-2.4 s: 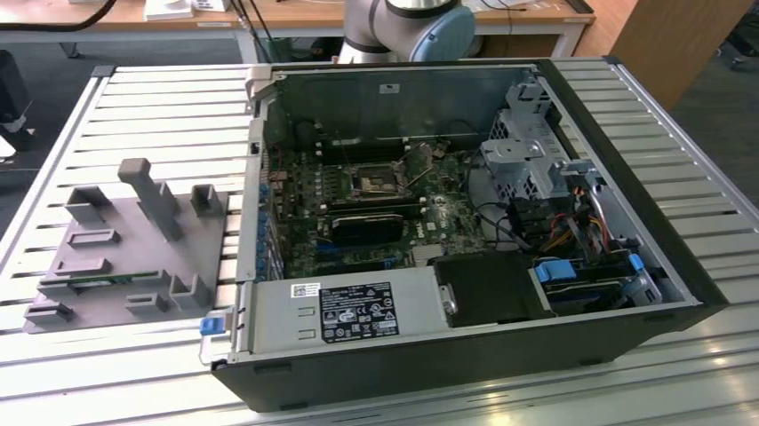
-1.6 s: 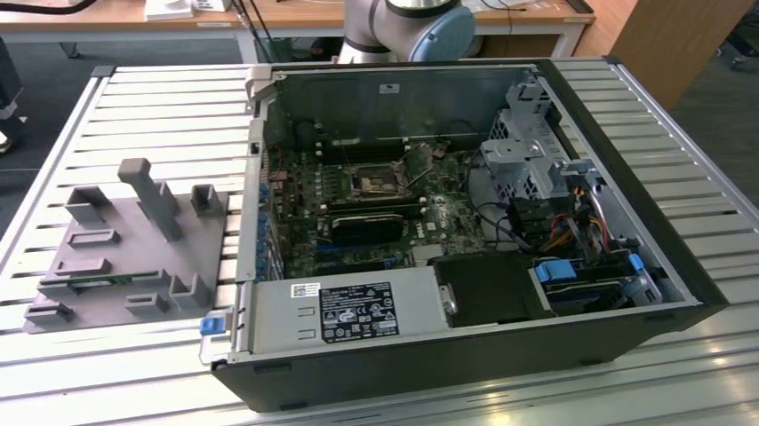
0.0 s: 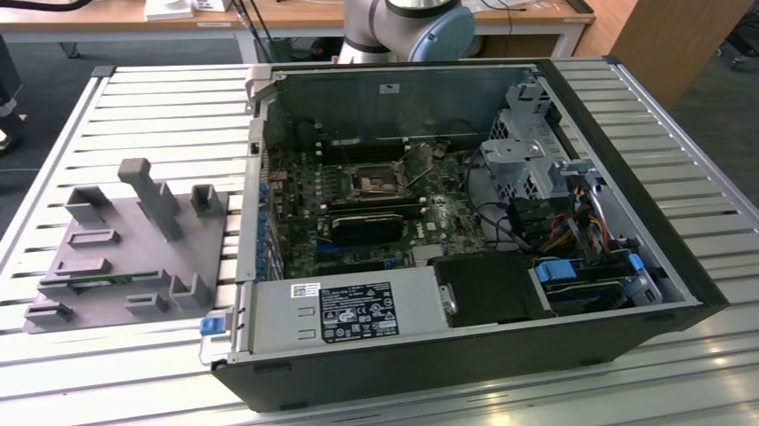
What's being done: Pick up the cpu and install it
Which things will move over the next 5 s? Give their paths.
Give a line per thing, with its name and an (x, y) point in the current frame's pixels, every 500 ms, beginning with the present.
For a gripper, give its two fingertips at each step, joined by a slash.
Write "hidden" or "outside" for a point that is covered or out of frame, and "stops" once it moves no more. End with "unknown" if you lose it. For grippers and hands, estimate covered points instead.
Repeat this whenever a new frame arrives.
gripper: (24, 151)/outside (22, 149)/outside (20, 146)/outside (19, 145)/outside (19, 144)/outside (18, 144)/outside (17, 142)/outside (14, 138)/outside (10, 133)/outside (4, 127)/outside outside

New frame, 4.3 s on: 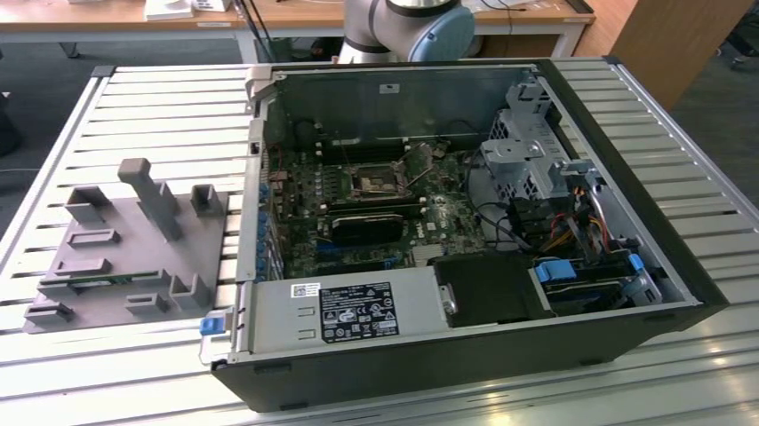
gripper: (7, 129)/outside (1, 123)/outside outside outside (5, 116)/outside (10, 116)/outside (14, 116)/outside (20, 115)/outside (29, 115)/outside (37, 114)/outside (45, 114)/outside

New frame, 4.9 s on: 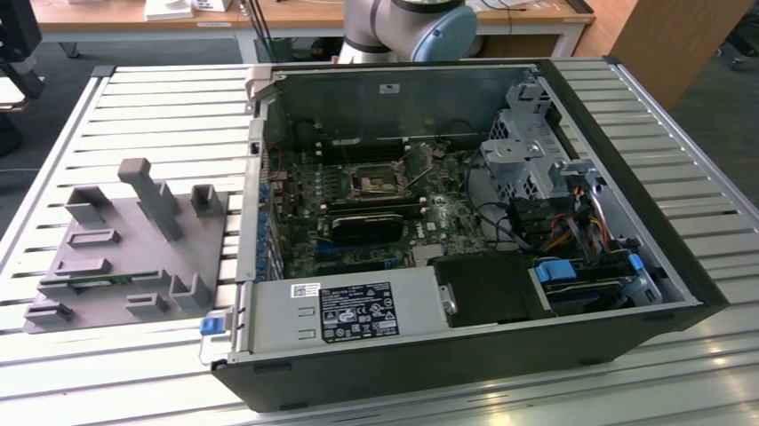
square silver CPU chip: (6, 93) (12, 93) (18, 93) (25, 93) (33, 93) (42, 93) (51, 93) (58, 92) (62, 92) (66, 92) (69, 92)
gripper: (43, 114)/outside (52, 113)/(2, 116) (59, 113)/(9, 115) (65, 112)/(15, 115) (73, 112)/(24, 114) (83, 111)/(34, 114) (91, 111)/(42, 113) (97, 111)/(49, 113) (101, 110)/(53, 113) stops

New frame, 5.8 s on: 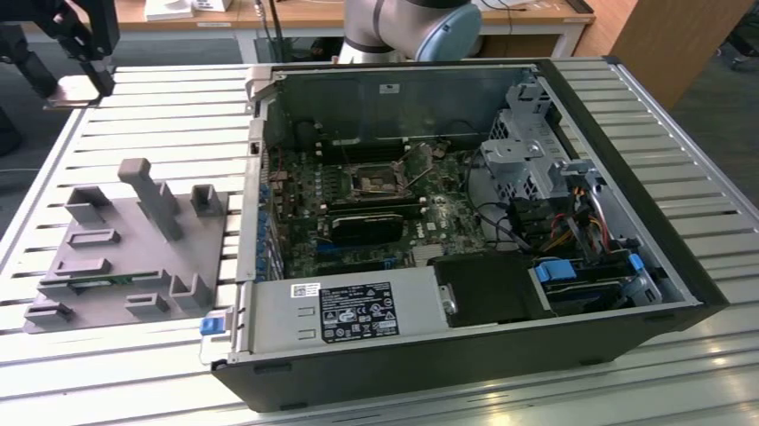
square silver CPU chip: (74, 92) (78, 92) (82, 92) (86, 92) (90, 91) (94, 91) (99, 91) (102, 91) (106, 91) (111, 90) (122, 90)
gripper: (111, 110)/(62, 112) (114, 110)/(66, 112) (118, 109)/(70, 112) (122, 109)/(74, 111) (126, 109)/(78, 111) (131, 109)/(83, 111) (134, 108)/(86, 111) (136, 108)/(88, 111) (139, 108)/(91, 110) (146, 108)/(98, 110) (156, 107)/(109, 109)

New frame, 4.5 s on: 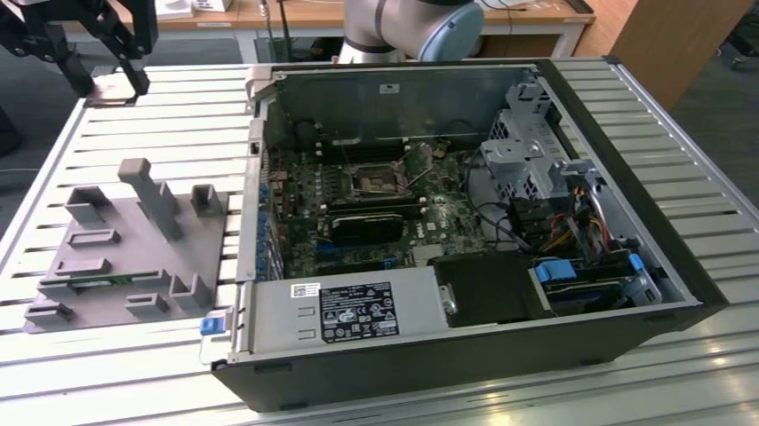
square silver CPU chip: (111, 90) (122, 90) (131, 89) (138, 89) (145, 89) (152, 89) (160, 89) (170, 89) (181, 88) (191, 88) (202, 87)
gripper: (146, 108)/(98, 110) (156, 107)/(109, 109) (165, 107)/(118, 109) (171, 106)/(124, 108) (178, 106)/(131, 108) (184, 106)/(138, 108) (193, 105)/(146, 107) (201, 105)/(155, 107) (212, 104)/(166, 107) (222, 104)/(176, 106) (233, 104)/(187, 106)

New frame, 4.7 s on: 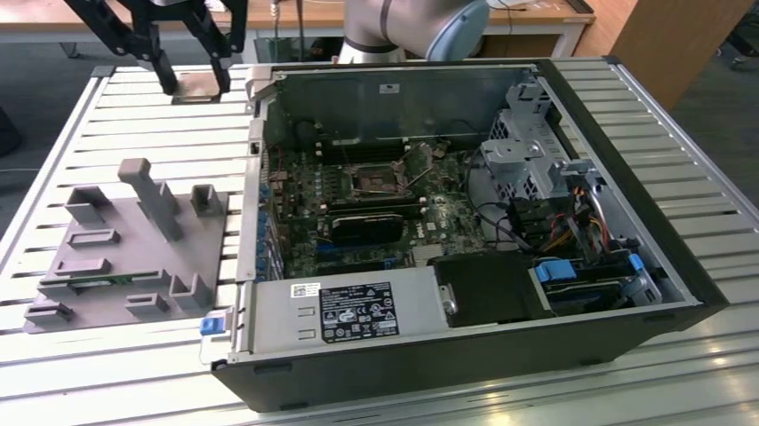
square silver CPU chip: (196, 88) (206, 87) (217, 87) (228, 86) (242, 84) (255, 82) (269, 80) (285, 78) (303, 77) (324, 77) (345, 76)
gripper: (226, 104)/(181, 106) (237, 103)/(192, 105) (246, 103)/(201, 105) (256, 102)/(211, 104) (269, 100)/(225, 102) (281, 98)/(238, 100) (295, 94)/(252, 96) (309, 91)/(267, 93) (328, 89)/(287, 91) (348, 88)/(308, 90) (368, 87)/(329, 89)

